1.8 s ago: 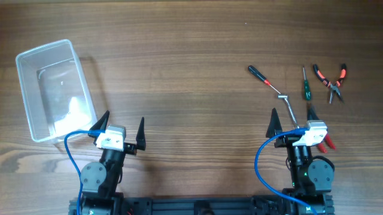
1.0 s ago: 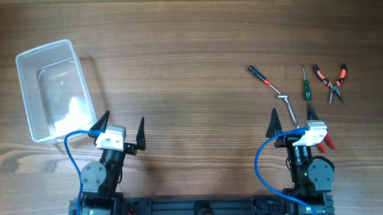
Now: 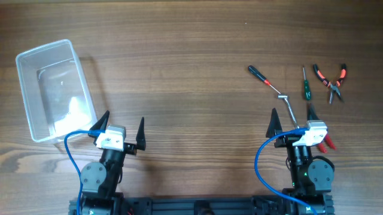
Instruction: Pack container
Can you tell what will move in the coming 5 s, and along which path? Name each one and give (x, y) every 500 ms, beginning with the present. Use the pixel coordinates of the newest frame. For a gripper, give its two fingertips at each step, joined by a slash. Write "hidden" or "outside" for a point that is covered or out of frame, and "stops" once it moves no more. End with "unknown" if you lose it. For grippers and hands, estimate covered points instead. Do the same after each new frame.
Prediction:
robot's left gripper: (110, 111)/(142, 118) (110, 111)/(142, 118) (110, 111)/(142, 118) (111, 113)/(141, 117) (111, 109)/(138, 104) (108, 99)/(139, 90) (53, 135)/(61, 100) (60, 146)/(62, 115) (66, 143)/(66, 116) (68, 140)/(68, 123) (68, 134)/(68, 128)
robot's right gripper: (274, 109)/(306, 108) (274, 109)/(306, 108) (274, 109)/(306, 108) (274, 109)/(304, 109) (267, 102)/(295, 104) (259, 95)/(288, 94) (261, 98)/(290, 100) stops

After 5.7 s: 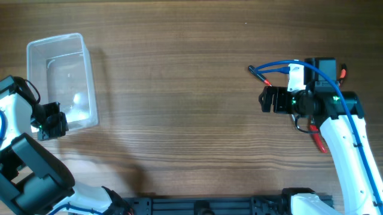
clear plastic container: (62, 82) (84, 54) (177, 75) (197, 95) (196, 107) (196, 109) (196, 109) (196, 109) (196, 109) (196, 107) (197, 103)
robot's left gripper: (68, 129)/(68, 129) (61, 111)/(61, 110) (131, 71)/(131, 71) (152, 87)/(153, 87) (142, 100)/(156, 103) (137, 87)/(158, 93) (132, 86)/(154, 92) (100, 77)/(138, 86) stops
robot's right gripper: (260, 98)/(289, 101) (260, 96)/(289, 99) (263, 95)/(293, 98) (274, 90)/(306, 96) (274, 92)/(306, 97) (274, 92)/(306, 98) (274, 95)/(305, 100) (237, 105)/(237, 105) (210, 96)/(210, 96) (216, 83)/(217, 82) (215, 74)/(216, 74)

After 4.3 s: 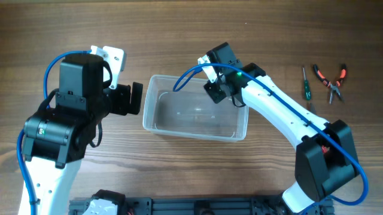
clear plastic container: (196, 108) (197, 103) (197, 103) (197, 101) (198, 98) stops
black and red screwdriver: hidden hidden (264, 79) (264, 79) (264, 79) (264, 79) (264, 79) (264, 79) (264, 79) (264, 79) (258, 67)
robot's left gripper: (101, 78)/(138, 87) (101, 78)/(138, 87) (101, 80)/(138, 89) (101, 80)/(138, 89) (101, 80)/(138, 89) (101, 80)/(138, 89) (98, 80)/(137, 84) (52, 86)/(87, 72) (55, 87)/(90, 73) stops
robot's right gripper: (214, 87)/(216, 85) (214, 73)/(216, 72) (209, 95)/(209, 95) (204, 81)/(204, 81) (205, 72)/(206, 72) (272, 66)/(307, 61) (268, 68)/(292, 59) (256, 75)/(277, 65) (250, 83)/(268, 71) (256, 80)/(264, 75) (258, 77)/(261, 75)

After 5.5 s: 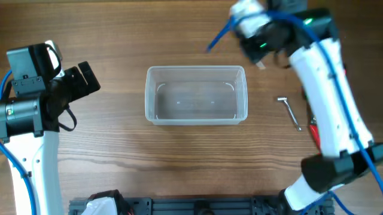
black and red screwdriver: (250, 53) (199, 100) (198, 98) (199, 91) (199, 91) (199, 91) (199, 91) (199, 91) (199, 91) hidden hidden
silver L-shaped socket wrench: (289, 112) hidden hidden (289, 112) (289, 112) (289, 112) (289, 112) (288, 113) (289, 83) (247, 86) (202, 111)
robot's left gripper: (56, 87)/(91, 74) (56, 88)/(91, 74) (56, 88)/(91, 75) (57, 90)/(92, 76) (62, 89)/(96, 76) stops
robot's right gripper: (241, 46)/(244, 43) (194, 106)/(194, 103) (195, 109)/(200, 96) (293, 81)/(330, 78) (276, 109)/(307, 112) (272, 114)/(298, 114) (279, 116)/(298, 114) (288, 118)/(288, 118) (293, 105)/(293, 105) (209, 94)/(209, 94) (205, 113)/(206, 111)

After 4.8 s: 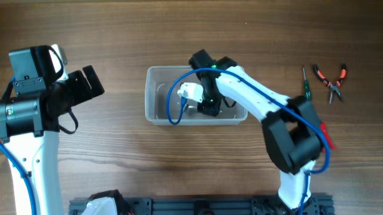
green screwdriver: (306, 84) (306, 84) (306, 84) (306, 84) (304, 84) hidden hidden (191, 93) stops
robot's right gripper: (205, 111)/(205, 111) (206, 94)/(221, 75) (311, 58)/(343, 67) (291, 87)/(318, 92) (299, 92)/(305, 93) (298, 94)/(303, 95) (225, 62)/(228, 58) (199, 102)/(201, 99) (269, 14)/(303, 6) (315, 66)/(343, 65) (310, 80)/(334, 80)

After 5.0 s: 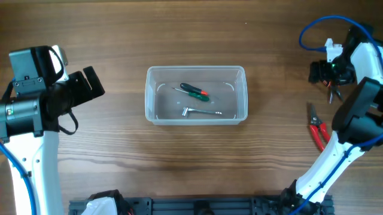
orange and black pliers: (331, 82) (329, 82) (327, 83) (323, 70) (263, 71) (180, 102) (178, 107) stops
robot's right gripper: (310, 80)/(334, 80) (316, 81)/(324, 82) (318, 81)/(321, 81) (317, 81)/(320, 81) (222, 57)/(224, 54) (179, 115)/(179, 112) (214, 63)/(232, 47) (310, 102)/(339, 112) (296, 110)/(324, 126) (300, 128)/(326, 142) (299, 130)/(324, 140)

